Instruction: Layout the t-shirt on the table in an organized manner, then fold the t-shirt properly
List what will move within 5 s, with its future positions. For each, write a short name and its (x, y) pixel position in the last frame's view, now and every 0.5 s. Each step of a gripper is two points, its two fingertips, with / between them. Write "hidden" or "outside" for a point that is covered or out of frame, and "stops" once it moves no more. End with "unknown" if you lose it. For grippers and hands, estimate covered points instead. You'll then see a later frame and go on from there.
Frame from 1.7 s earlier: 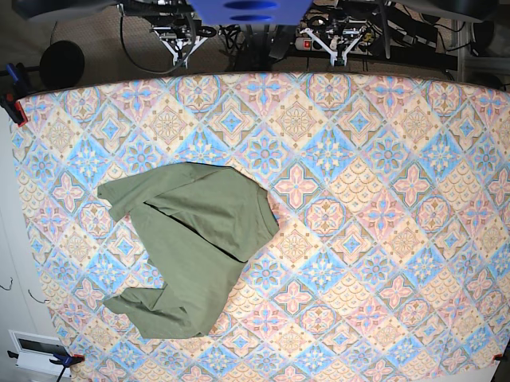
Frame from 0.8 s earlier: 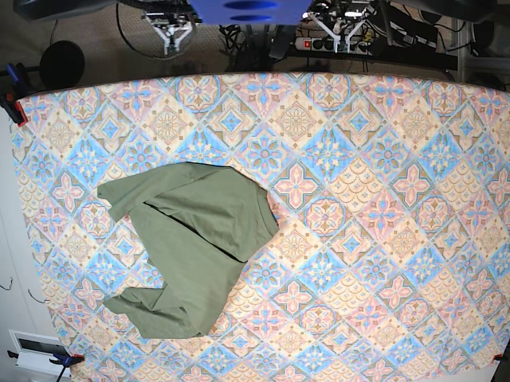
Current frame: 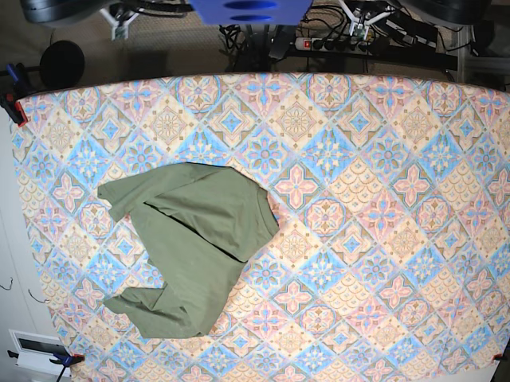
olive green t-shirt: (194, 241) (194, 241) (194, 241) (194, 241) (194, 241) (194, 241) (194, 241) (193, 242) (191, 243) (162, 239) (142, 235)
robot's left gripper: (352, 15)/(352, 15) (341, 34)/(340, 34) (358, 74)/(357, 73) (352, 101)/(352, 101) (352, 128)/(346, 127) (346, 129)/(341, 128) (346, 126)/(341, 125) (346, 124)/(340, 123) (346, 124)/(340, 123) (357, 138)/(351, 137) (356, 136)/(350, 135)
robot's right gripper: (127, 11)/(127, 11) (96, 34)/(96, 34) (90, 63)/(90, 63) (120, 107)/(120, 107) (168, 145)/(162, 145) (206, 160)/(193, 160) (224, 151)/(210, 148) (230, 170)/(218, 165) (208, 168)/(208, 168) (102, 166)/(101, 165) (65, 182)/(61, 175)

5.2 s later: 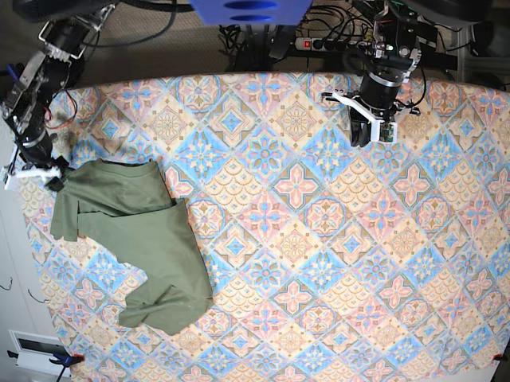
olive green t-shirt: (142, 235) (142, 235) (142, 235) (135, 240) (126, 226) (123, 223) (123, 223) (122, 220) (122, 217) (126, 203) (128, 198)
robot's left gripper: (356, 136)/(351, 135) (357, 136)/(352, 135) (357, 136)/(351, 135) (359, 150)/(353, 150) (310, 177)/(304, 175) (213, 182)/(208, 179) (173, 174)/(161, 160) (171, 195)/(160, 180) (170, 198)/(159, 182) (166, 200)/(152, 185) (155, 170)/(144, 154)
robot's right gripper: (67, 183)/(58, 172) (147, 152)/(134, 146) (163, 167)/(150, 161) (103, 180)/(102, 180) (80, 162)/(79, 162) (104, 158)/(102, 157) (103, 159)/(102, 159) (108, 156)/(106, 155) (139, 156)/(137, 156) (114, 150)/(112, 151) (114, 149)/(113, 150)

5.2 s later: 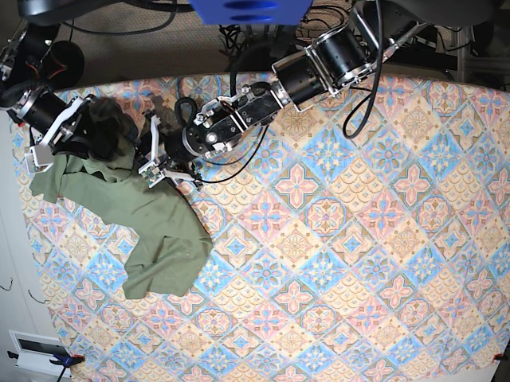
olive green t-shirt: (129, 198) (129, 199) (129, 199) (164, 210) (160, 216) (130, 218) stops
robot's left gripper: (144, 168)/(133, 152) (158, 195)/(145, 180) (159, 229)/(158, 228) (243, 247)/(242, 246) (317, 246)/(316, 245) (298, 212)/(297, 211) (272, 193)/(271, 193) (264, 189)/(258, 184) stops
robot's right gripper: (114, 149)/(113, 150) (123, 144)/(121, 145) (116, 147)/(114, 148) (78, 169)/(76, 170) (47, 203)/(45, 204) (0, 213)/outside (53, 154)/(41, 152) (111, 163)/(100, 163) (122, 158)/(113, 154) (127, 184)/(120, 179) (127, 181)/(126, 181)

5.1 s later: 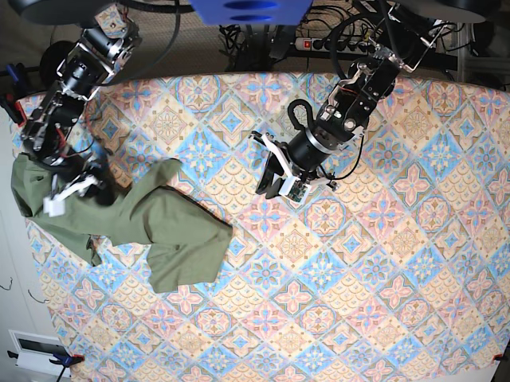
olive green t-shirt: (127, 217) (125, 212) (121, 233) (104, 275) (128, 266) (159, 246) (167, 250) (159, 259) (157, 257) stops
robot's left gripper: (266, 187)/(260, 183) (267, 182)/(260, 178) (279, 173)/(272, 169) (266, 173)/(259, 170) (241, 185)/(234, 182) (230, 190)/(223, 187) (234, 197)/(227, 194) (230, 181)/(223, 178) (201, 218)/(193, 216) (181, 193)/(157, 182) (193, 201)/(170, 193)
robot's right gripper: (116, 194)/(115, 193) (118, 219)/(117, 220) (89, 277)/(87, 278) (56, 354)/(54, 355) (95, 329)/(93, 330) (107, 325)/(105, 327) (99, 339)/(97, 340) (96, 328)/(93, 330) (103, 311)/(100, 312) stops

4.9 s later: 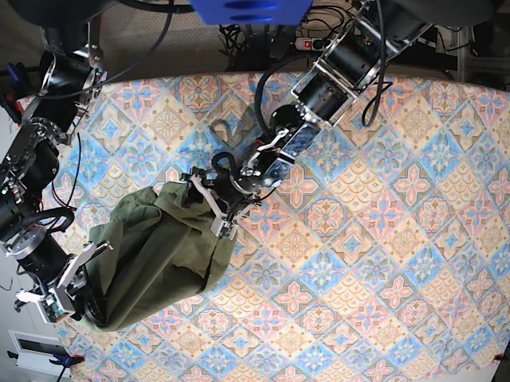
olive green t-shirt: (159, 254) (153, 251) (195, 244) (235, 234) (246, 232) stops
robot's left gripper: (195, 204)/(171, 196) (226, 228)/(225, 228) (336, 239)/(335, 239) (401, 231)/(400, 231) (413, 209)/(412, 209) stops
robot's right gripper: (99, 312)/(97, 313) (77, 302)/(75, 303) (74, 248)/(72, 249) (89, 221)/(87, 222) (128, 278)/(118, 283) (145, 203)/(130, 214) (169, 184)/(155, 194) (184, 200)/(170, 205) (199, 199)/(197, 200) (196, 207)/(178, 213) (194, 210)/(178, 213)

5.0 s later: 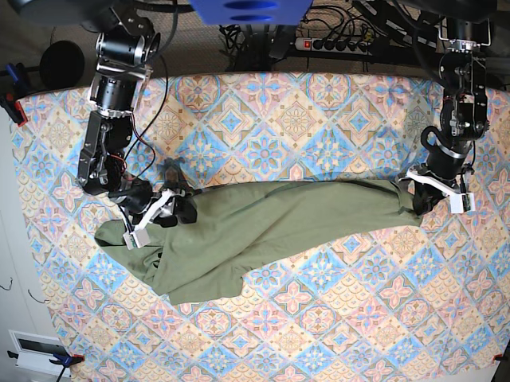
olive green t-shirt: (247, 232) (247, 232) (247, 232) (255, 234) (277, 238) (296, 240) (297, 237) (312, 234) (318, 231) stops
robot's left gripper: (412, 206)/(412, 206) (412, 206)/(411, 206) (412, 206)/(411, 206) (414, 218)/(414, 218) (438, 262)/(437, 262) (455, 270)/(441, 275) (372, 224)/(362, 223) (351, 178)/(340, 177) (321, 172)/(311, 169) (319, 174)/(310, 175) (300, 180)/(285, 184)
robot's right gripper: (194, 210)/(178, 213) (171, 214)/(154, 216) (191, 206)/(179, 209) (191, 258)/(190, 258) (257, 257)/(256, 257) (251, 264)/(250, 265) (268, 255)/(267, 256) (370, 262)/(367, 268) (302, 268)/(286, 279) (278, 260)/(262, 272) (278, 255)/(263, 267)

